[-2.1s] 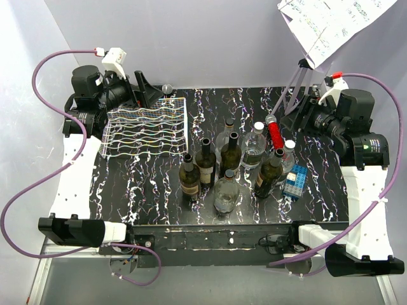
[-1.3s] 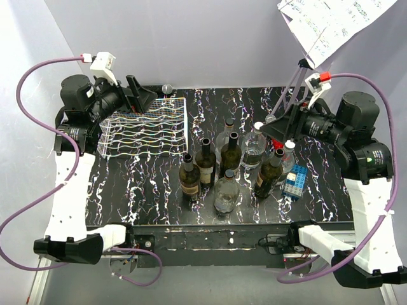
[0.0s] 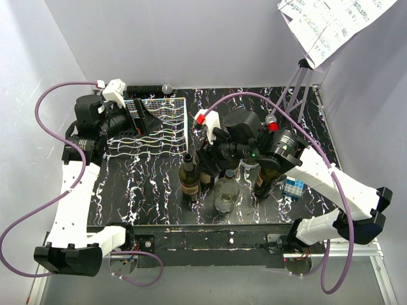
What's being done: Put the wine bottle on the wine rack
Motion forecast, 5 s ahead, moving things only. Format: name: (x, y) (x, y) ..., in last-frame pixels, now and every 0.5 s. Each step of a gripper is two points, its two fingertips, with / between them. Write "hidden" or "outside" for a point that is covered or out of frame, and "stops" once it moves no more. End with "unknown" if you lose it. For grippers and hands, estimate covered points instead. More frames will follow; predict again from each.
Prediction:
green wine bottle with brown label: (189, 180) (189, 180) (189, 180) (189, 180) (189, 180) (187, 177) (182, 171) (180, 173) (182, 177) (185, 176) (189, 175)
robot's left gripper: (144, 122)/(162, 121) (163, 144)/(181, 143) (176, 153)/(193, 160) (183, 157)/(195, 163) (191, 162)/(197, 167) (187, 161)/(192, 165) (178, 145)/(183, 149) (175, 152)/(179, 156) (170, 152)/(174, 157) stops
robot's right gripper: (196, 168)/(205, 154) (196, 165)/(205, 151) (220, 164)/(232, 151) (223, 166)/(236, 155) (224, 165)/(238, 155) (223, 165)/(239, 154) (204, 174)/(215, 156) (181, 183)/(189, 160) (174, 188)/(181, 163) (172, 186)/(179, 162) (171, 186)/(178, 162)

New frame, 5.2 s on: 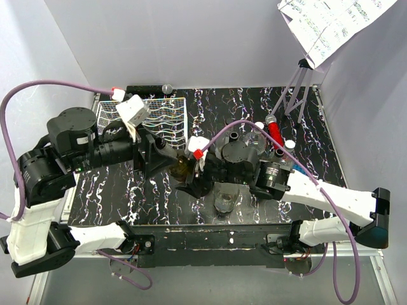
green wine bottle with brown label: (190, 175) (202, 174) (218, 179) (235, 193) (240, 200) (242, 202) (245, 198) (249, 193) (250, 190) (246, 198) (245, 202)
robot's left gripper: (168, 144)/(178, 159) (159, 134)/(174, 161) (162, 125)/(176, 154) (183, 130)/(195, 157) (203, 155)/(206, 178) (210, 174)/(210, 184) (209, 182)/(209, 188) (202, 186)/(204, 197) (199, 173)/(204, 196) (204, 188)/(205, 208) (204, 200)/(204, 217)
robot's right gripper: (176, 185)/(183, 161) (191, 188)/(199, 164) (210, 197)/(218, 174) (227, 209)/(234, 187) (231, 217)/(237, 195) (233, 217)/(238, 194) (237, 215)/(242, 191) (244, 201)/(250, 177) (244, 204)/(249, 179) (242, 211)/(244, 186) (242, 215)/(242, 189)

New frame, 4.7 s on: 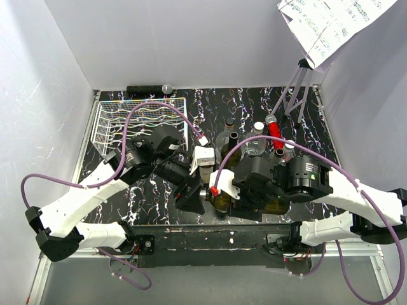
green wine bottle with brown label: (245, 201) (244, 203) (242, 205) (239, 205) (234, 203) (237, 204) (235, 203) stops
robot's left gripper: (205, 194)/(205, 213) (204, 199)/(204, 218) (202, 199)/(202, 219) (199, 198)/(199, 220) (201, 201)/(200, 221) (204, 197)/(203, 218) (202, 201)/(203, 216) (201, 208)/(202, 213) (200, 206)/(200, 211) (199, 200)/(201, 210) (199, 205)/(199, 210)
robot's right gripper: (241, 213)/(242, 188) (242, 216)/(241, 190) (239, 216)/(237, 190) (238, 215)/(237, 190) (234, 215)/(232, 190) (234, 215)/(233, 189) (234, 218)/(232, 192) (233, 212)/(232, 186) (231, 210)/(230, 184) stops

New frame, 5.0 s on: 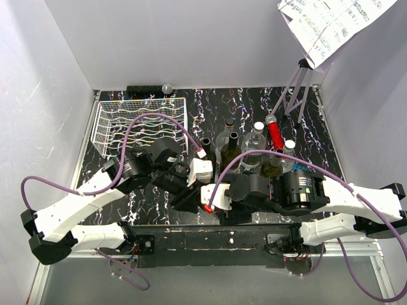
green wine bottle with brown label: (235, 201) (226, 195) (215, 189) (200, 180) (179, 146) (148, 143) (162, 158) (171, 164) (170, 158) (173, 150) (176, 141)
robot's left gripper: (199, 205)/(199, 210) (194, 202)/(195, 207) (186, 191)/(187, 197) (176, 187)/(178, 193) (157, 165)/(162, 169) (136, 181)/(142, 181) (160, 195)/(165, 195) (169, 196)/(174, 196) (171, 190)/(176, 189) (175, 179)/(180, 178) (178, 167)/(183, 166)
robot's right gripper: (229, 210)/(229, 184) (224, 207)/(225, 181) (211, 202)/(215, 171) (211, 196)/(217, 163) (216, 173)/(230, 140) (213, 169)/(229, 138) (212, 169)/(229, 139) (219, 167)/(237, 138) (224, 168)/(242, 140) (228, 170)/(246, 142) (233, 168)/(251, 141)

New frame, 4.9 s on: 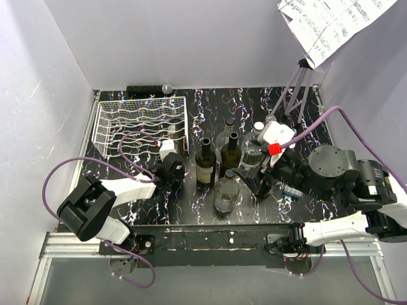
green wine bottle with brown label: (176, 142) (176, 137) (176, 133) stops
robot's left gripper: (177, 169)/(182, 169) (177, 164)/(182, 162) (178, 158)/(183, 157) (175, 154)/(188, 151) (171, 151)/(189, 147) (176, 160)/(178, 160) (178, 179)/(178, 179) (181, 172)/(181, 172) (180, 170)/(180, 170) (159, 162)/(178, 159) (154, 143)/(175, 145)
robot's right gripper: (233, 168)/(251, 141) (236, 168)/(254, 141) (236, 169)/(255, 143) (234, 170)/(253, 144) (234, 171)/(252, 145) (236, 173)/(254, 147) (235, 174)/(253, 148) (236, 174)/(253, 147) (234, 174)/(251, 148) (229, 175)/(247, 150) (223, 185)/(239, 164)

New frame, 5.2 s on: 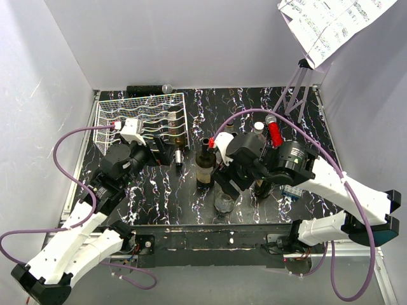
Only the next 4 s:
round clear glass bottle: (226, 193) (226, 193) (225, 192) (225, 192) (225, 192) (222, 190) (217, 191) (218, 193) (218, 195)
robot's left gripper: (154, 142)/(175, 144) (154, 150)/(174, 153) (166, 170)/(182, 180) (173, 177)/(186, 189) (182, 178)/(192, 192) (190, 178)/(198, 194) (205, 182)/(210, 200) (212, 187)/(213, 207) (213, 185)/(212, 208)
robot's right gripper: (224, 190)/(238, 171) (222, 191)/(235, 176) (221, 184)/(232, 173) (223, 183)/(233, 175) (224, 182)/(232, 176) (223, 178)/(230, 171) (222, 175)/(228, 167) (220, 181)/(226, 174) (218, 182)/(222, 174)

